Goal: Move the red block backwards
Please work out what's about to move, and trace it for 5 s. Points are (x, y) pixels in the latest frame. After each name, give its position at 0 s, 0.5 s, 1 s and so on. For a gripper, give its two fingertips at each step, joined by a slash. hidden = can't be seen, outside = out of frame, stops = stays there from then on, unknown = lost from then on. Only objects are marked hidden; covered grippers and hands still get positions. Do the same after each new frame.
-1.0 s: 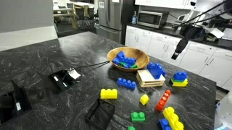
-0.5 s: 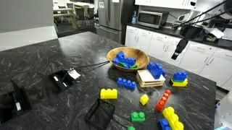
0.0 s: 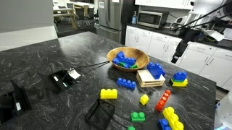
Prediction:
gripper: (174, 58)/(173, 62) (170, 73)/(169, 80) (170, 72)/(169, 80) (170, 81)/(178, 92) (171, 83)/(181, 95) (166, 82)/(177, 94) (162, 89)/(177, 100) (161, 90)/(177, 100) (156, 91)/(170, 102) (159, 95)/(172, 106) (157, 97)/(167, 105)

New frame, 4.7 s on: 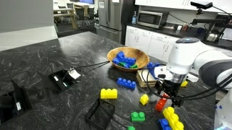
long red block: (163, 100) (162, 100) (165, 98) (170, 92) (171, 86) (165, 81) (148, 77) (134, 82) (130, 86) (131, 88) (131, 89)
gripper: (158, 96)/(171, 107) (158, 98)/(164, 104) (159, 98)/(164, 102) (165, 90)/(169, 95) (166, 82)/(168, 87) (161, 78)/(162, 83) (143, 73)/(144, 77) (129, 80)/(129, 84) (127, 81)/(127, 86) (128, 85)/(128, 90) (129, 84)/(128, 92)

